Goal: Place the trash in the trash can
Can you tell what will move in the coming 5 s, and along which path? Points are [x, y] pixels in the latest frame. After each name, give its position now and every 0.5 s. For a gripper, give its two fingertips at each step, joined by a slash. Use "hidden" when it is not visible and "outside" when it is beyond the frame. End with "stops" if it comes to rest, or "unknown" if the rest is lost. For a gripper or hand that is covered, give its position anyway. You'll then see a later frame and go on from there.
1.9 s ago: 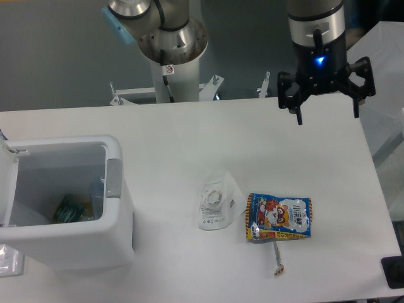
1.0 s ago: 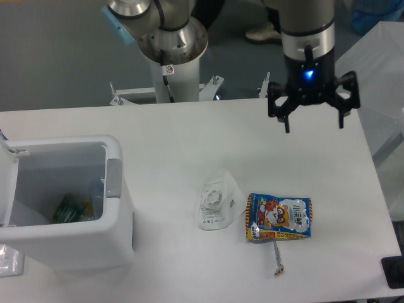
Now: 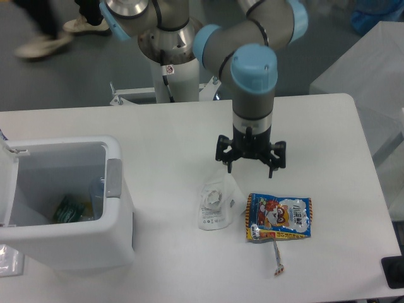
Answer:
white plastic wrapper: [218, 202] [218, 202] [218, 202] [218, 202] [218, 202] [218, 203] [218, 205] [219, 206] [223, 211] [224, 218] [224, 224]
gripper: [270, 174]/[232, 169] [255, 195]/[221, 187] [244, 197]/[212, 188] [243, 198]/[211, 189] [241, 201]/[209, 192] [240, 202]/[209, 193] [234, 202]/[215, 197] [227, 200]/[222, 199] [230, 202]/[228, 201] [234, 213]/[232, 212] [233, 222]/[230, 222]

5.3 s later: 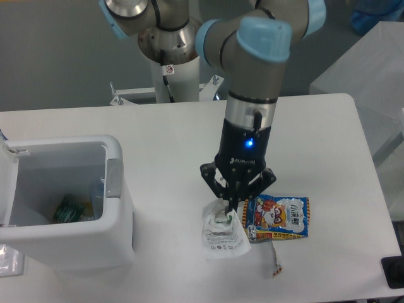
white plastic wrapper: [225, 229] [166, 207] [99, 194] [48, 196] [45, 197] [55, 198] [66, 199] [69, 199] stops
gripper: [231, 216]/[227, 215] [219, 189]/[215, 189] [106, 179]/[100, 178] [65, 182]/[59, 180] [60, 181]/[46, 176] [79, 176]/[33, 161] [169, 163]/[117, 156] [298, 179]/[257, 186] [330, 218]/[293, 228] [314, 246]/[279, 255] [295, 261]/[261, 270]

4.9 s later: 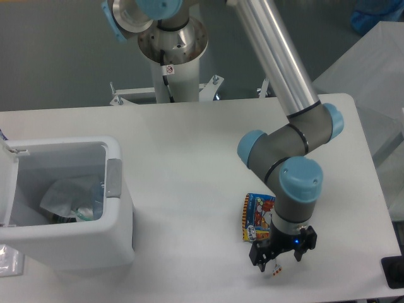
blue snack bag: [276, 218] [276, 218] [276, 218] [274, 222] [267, 222] [258, 221] [249, 219] [200, 190] [129, 159] [60, 139] [50, 155]
gripper: [299, 259]/[265, 269] [289, 264]/[256, 272] [280, 268]/[270, 270] [276, 269]/[275, 269] [286, 268]/[284, 268] [299, 257]/[298, 257] [275, 230]/[273, 230] [218, 172]/[215, 172] [101, 133]/[98, 132] outside outside

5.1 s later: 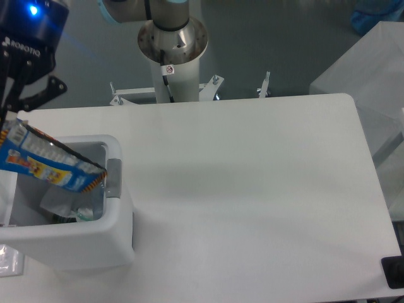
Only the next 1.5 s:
blue snack bag: [47, 159] [51, 181] [54, 203] [56, 215]
gripper: outside [25, 175]/[19, 175] [57, 182]/[4, 174] [93, 183]/[31, 175]

